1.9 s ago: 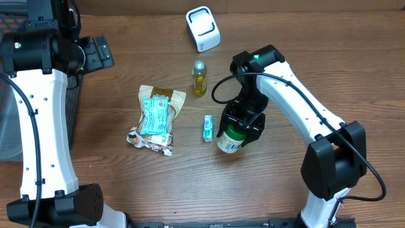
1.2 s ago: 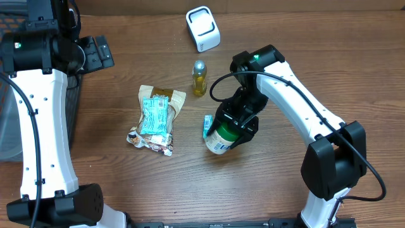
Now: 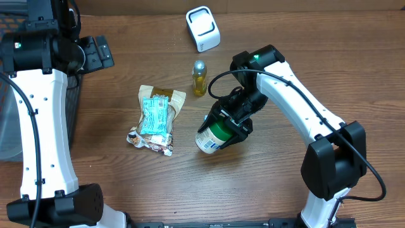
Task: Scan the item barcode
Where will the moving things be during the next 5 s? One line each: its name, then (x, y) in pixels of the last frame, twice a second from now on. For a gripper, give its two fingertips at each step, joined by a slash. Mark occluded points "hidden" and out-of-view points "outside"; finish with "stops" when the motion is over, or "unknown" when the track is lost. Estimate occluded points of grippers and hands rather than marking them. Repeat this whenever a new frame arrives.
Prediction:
white jar with green lid: (214, 136) (235, 111) hidden hidden hidden hidden (202, 4) (202, 6) hidden (306, 84) (325, 110)
robot's right gripper: (203, 134)/(219, 146) (229, 108)/(246, 113) (238, 28)/(258, 28) outside (205, 0)/outside (200, 5)/(216, 4) (198, 7)/(213, 6) (199, 9)/(214, 8) (254, 9)/(272, 11) (303, 94)/(320, 101) (309, 105)/(336, 120)

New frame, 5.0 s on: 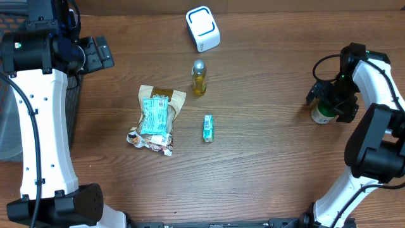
small teal tissue pack: (208, 128) (208, 128) (208, 128) (208, 128) (208, 128) (208, 128) (208, 128) (197, 129) stops
robot's right gripper: (309, 105)/(336, 120) (316, 76)/(345, 91) (230, 81)/(260, 86) (218, 109)/(218, 109) (220, 122)/(220, 122) (215, 127)/(215, 127) (220, 131)/(220, 131) (205, 131)/(206, 131) (196, 125)/(206, 126) (198, 130)/(206, 130) (197, 123)/(209, 125)

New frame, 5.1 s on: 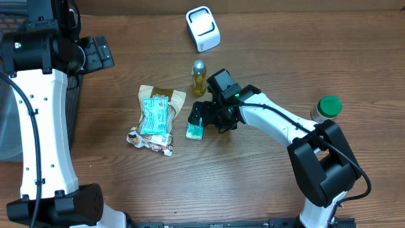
small teal tissue pack: (195, 127) (195, 127) (195, 127) (195, 128) (201, 124) (217, 80) (227, 25) hidden (206, 11) stops
robot's right gripper: (191, 121)/(216, 124) (199, 123)/(209, 125) (200, 123)/(208, 125) (199, 127)/(206, 128) (205, 128)/(205, 128) (229, 80)/(229, 80) (237, 11)/(237, 11) (215, 8)/(215, 8) (208, 17)/(208, 17) stops

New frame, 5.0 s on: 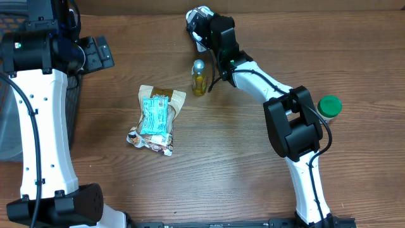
small teal tissue pack: (205, 14) hidden hidden (285, 121) (285, 121) (285, 121) hidden hidden hidden hidden hidden
robot's right gripper: (210, 16)/(210, 16) (228, 12)/(228, 12) (272, 91)/(272, 91) (278, 105)/(288, 106) (243, 92)/(258, 96) (206, 46)/(236, 50) (187, 51)/(218, 55) (186, 62)/(212, 65) (189, 66)/(211, 70) (193, 70)/(207, 72) (202, 77)/(212, 79)

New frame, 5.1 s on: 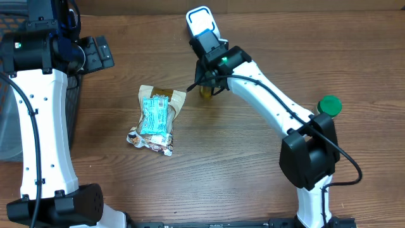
yellow bottle with silver cap: (206, 82) (211, 91) (214, 97) (213, 99) (213, 99) (213, 99) (214, 99) (217, 103) (218, 105) stops
robot's right gripper: (204, 76)/(215, 78) (213, 87)/(224, 89) (207, 92)/(223, 94) (203, 93)/(235, 93) (204, 82)/(236, 82) (201, 91)/(230, 89) (210, 94)/(223, 93) (216, 102)/(226, 101) (210, 102)/(228, 101) stops

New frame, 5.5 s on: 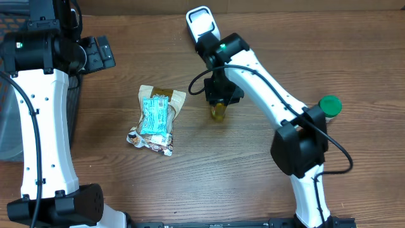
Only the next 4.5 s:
yellow bottle with silver cap: (219, 106) (229, 92) (221, 87) (229, 84) (237, 82) (240, 73) (227, 43) (213, 12) (210, 8) (209, 9)
robot's right gripper: (216, 104)/(227, 103) (232, 88)/(240, 89) (227, 86)/(233, 86) (237, 122)/(242, 120) (232, 119)/(238, 117) (241, 63)/(252, 62) (208, 24)/(218, 17) (210, 15)/(215, 7) (212, 11)/(217, 4) (209, 15)/(215, 9)

